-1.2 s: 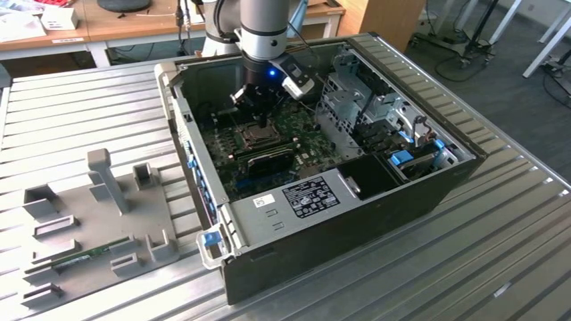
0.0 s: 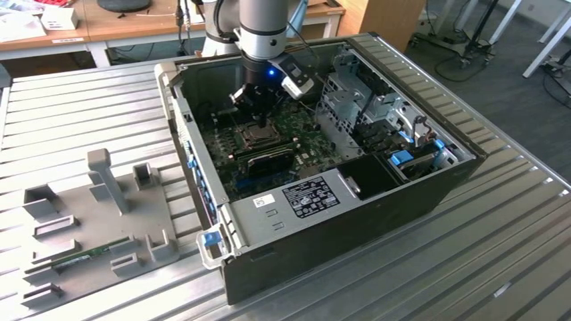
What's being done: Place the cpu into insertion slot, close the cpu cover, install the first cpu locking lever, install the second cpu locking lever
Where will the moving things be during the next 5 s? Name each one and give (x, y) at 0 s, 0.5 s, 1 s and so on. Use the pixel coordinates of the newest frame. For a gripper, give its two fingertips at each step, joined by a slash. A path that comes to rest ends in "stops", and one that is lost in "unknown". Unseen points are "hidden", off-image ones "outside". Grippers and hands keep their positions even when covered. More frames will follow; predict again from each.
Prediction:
gripper: (262, 124)/(262, 124) (260, 125)/(260, 125) (260, 125)/(260, 125) (260, 123)/(260, 123) (260, 121)/(260, 121) (259, 121)/(259, 121) (255, 122)/(255, 122) (250, 124)/(250, 124) stops

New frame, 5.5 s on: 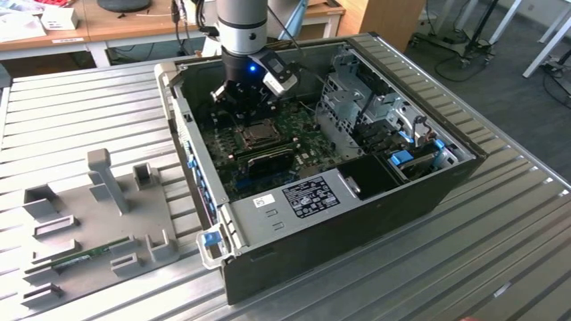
gripper: (248, 124)/(248, 124) (248, 121)/(248, 121) (248, 120)/(247, 120) (245, 121)/(245, 121) (241, 122)/(241, 122) (241, 122)/(240, 122) (240, 122)/(240, 122) (239, 122)/(239, 122) (238, 121)/(237, 121) stops

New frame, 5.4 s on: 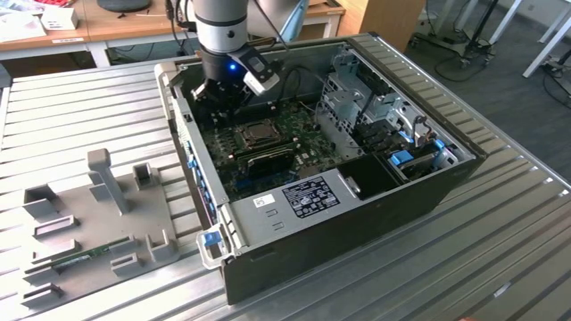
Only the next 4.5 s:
gripper: (232, 122)/(232, 123) (232, 122)/(232, 122) (232, 122)/(232, 122) (231, 122)/(230, 122) (229, 122)/(229, 122) (228, 121)/(228, 121) (228, 119)/(227, 119) (228, 117)/(227, 117) stops

